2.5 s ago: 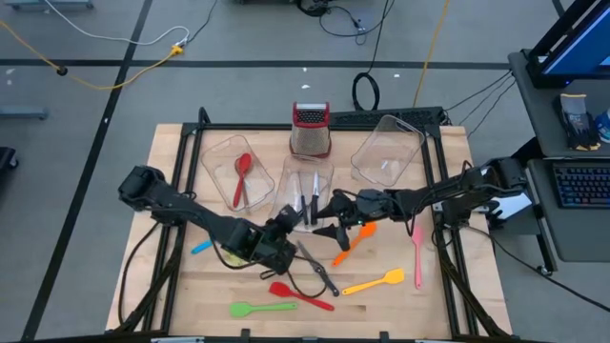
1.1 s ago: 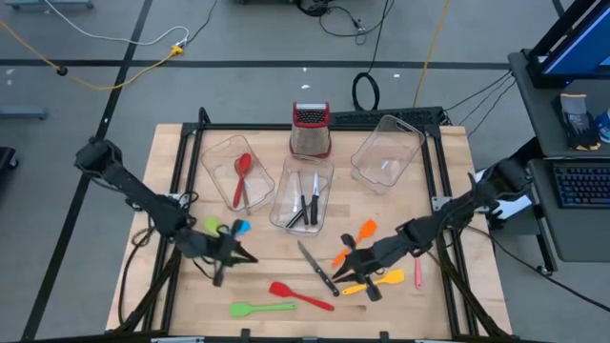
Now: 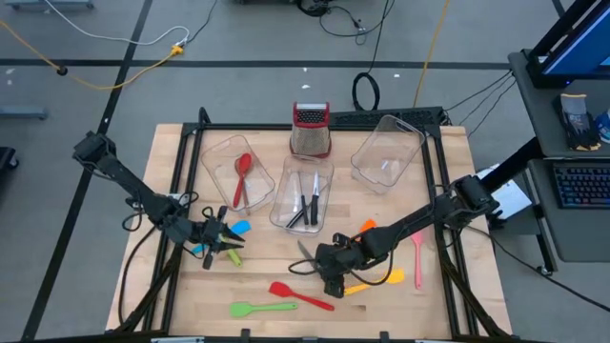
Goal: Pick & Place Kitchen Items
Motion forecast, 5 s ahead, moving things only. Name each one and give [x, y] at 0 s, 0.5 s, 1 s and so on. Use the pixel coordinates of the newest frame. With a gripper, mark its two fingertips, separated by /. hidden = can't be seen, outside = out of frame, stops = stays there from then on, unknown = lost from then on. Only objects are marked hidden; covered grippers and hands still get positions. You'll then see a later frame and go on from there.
large black-handled knife: [318, 269] [316, 266] [313, 264] [307, 259] [313, 258] [315, 258] [315, 259] [315, 259] [312, 263] [307, 261] [296, 230]
robot's right gripper: [322, 279]/[325, 266] [323, 280]/[327, 269] [323, 271]/[328, 260] [325, 263]/[330, 253] [328, 260]/[332, 252] [322, 261]/[326, 253] [323, 265]/[327, 256] [323, 265]/[326, 258] [325, 263]/[326, 260] [312, 271]/[313, 268] [304, 234]/[305, 231]

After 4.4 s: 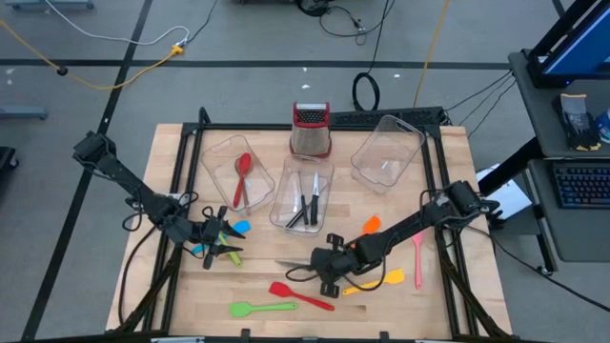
large black-handled knife: [309, 268] [298, 236] [305, 206] [316, 193] [304, 203] [300, 205] [299, 204] [298, 203] [296, 202] [293, 201] [289, 200]
robot's right gripper: [316, 270]/[317, 267] [303, 247]/[304, 243] [312, 201]/[314, 200] [317, 198]/[320, 199] [302, 209]/[305, 210] [298, 209]/[301, 210] [300, 209]/[304, 210] stops

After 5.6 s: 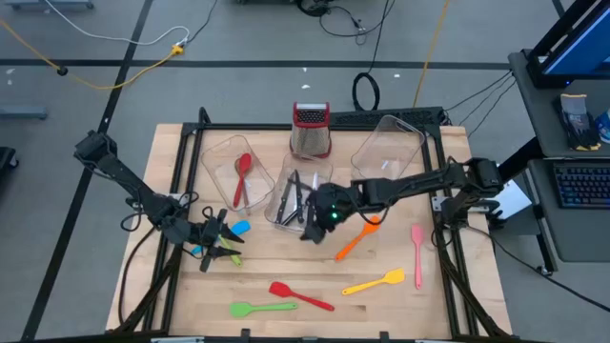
robot's left gripper: [244, 243]/[241, 254] [244, 236]/[243, 246] [251, 241]/[251, 251] [246, 251]/[253, 257] [228, 252]/[237, 253] [225, 249]/[235, 249] [221, 247]/[231, 246] [217, 244]/[227, 243] [221, 244]/[229, 243] [225, 242]/[226, 242] [228, 237]/[229, 238]
robot's right gripper: [301, 239]/[306, 233] [327, 264]/[329, 254] [345, 264]/[346, 253] [351, 260]/[350, 249] [357, 255]/[352, 243] stops

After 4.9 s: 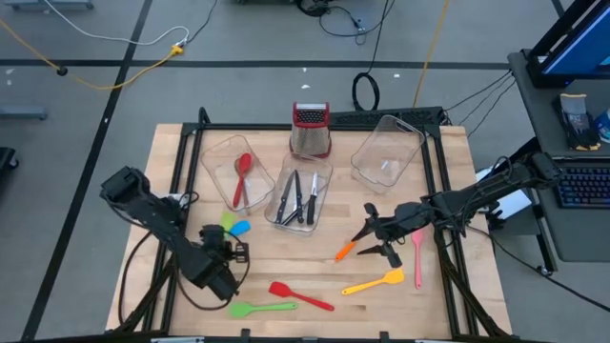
light green spoon: [227, 237] [227, 199] [226, 163] [228, 151] [233, 164] [238, 175] [241, 177] stops
robot's left gripper: [223, 242]/[225, 242] [235, 216]/[236, 217] [227, 171]/[228, 171] [222, 159]/[224, 159] [230, 171]/[231, 171] [235, 178]/[236, 178] [237, 182]/[238, 182] [236, 180]/[244, 179] [242, 170]/[253, 170] [253, 175]/[261, 181] [256, 208]/[259, 220]

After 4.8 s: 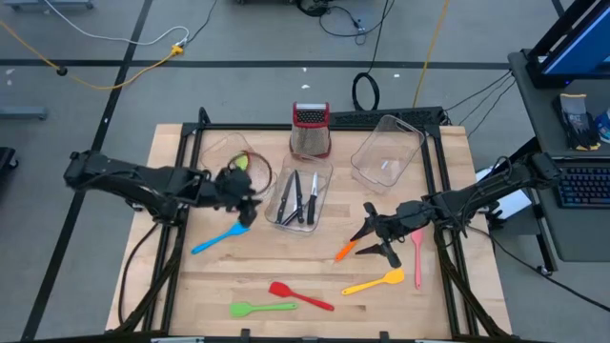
blue spatula: [222, 236] [222, 236] [222, 236] [222, 236] [222, 236] [222, 236] [221, 240] [220, 249] [218, 257] [239, 266] [270, 247]
robot's left gripper: [257, 191]/[263, 200] [247, 228]/[250, 240] [235, 233]/[239, 243] [227, 227]/[233, 236] [233, 222]/[240, 238] [235, 219]/[243, 234] [234, 218]/[242, 231] [238, 225]/[240, 229] [244, 245]/[245, 247] [261, 250]/[262, 252] [280, 236]/[280, 237]

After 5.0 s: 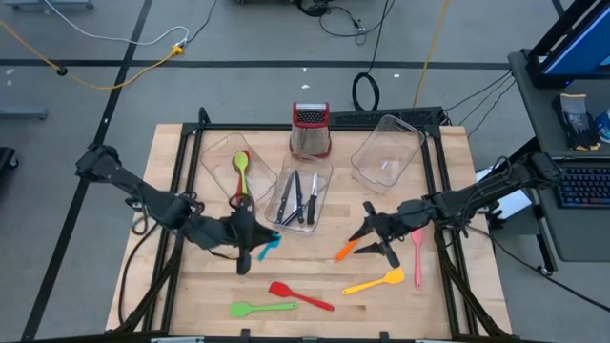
blue spatula: [270, 247] [299, 234] [313, 226] [323, 218] [328, 219] [329, 215] [329, 215] [332, 211] [337, 199] [376, 148] [386, 141]
robot's left gripper: [280, 236]/[280, 237] [302, 218]/[302, 219] [322, 211]/[322, 212] [324, 206]/[324, 207] [330, 207]/[330, 208] [329, 210]/[329, 211] [329, 211]/[329, 212] [329, 209]/[329, 211] [314, 181]/[318, 197] [302, 190]/[306, 203] [296, 203]/[299, 213]
robot's right gripper: [353, 252]/[349, 242] [340, 255]/[336, 244] [331, 242]/[329, 230] [328, 226]/[329, 215] [325, 227]/[325, 216] [323, 218]/[325, 208] [320, 215]/[321, 211] [320, 219]/[320, 219] [327, 202]/[327, 202] [366, 149]/[367, 149] [377, 142]/[377, 142]

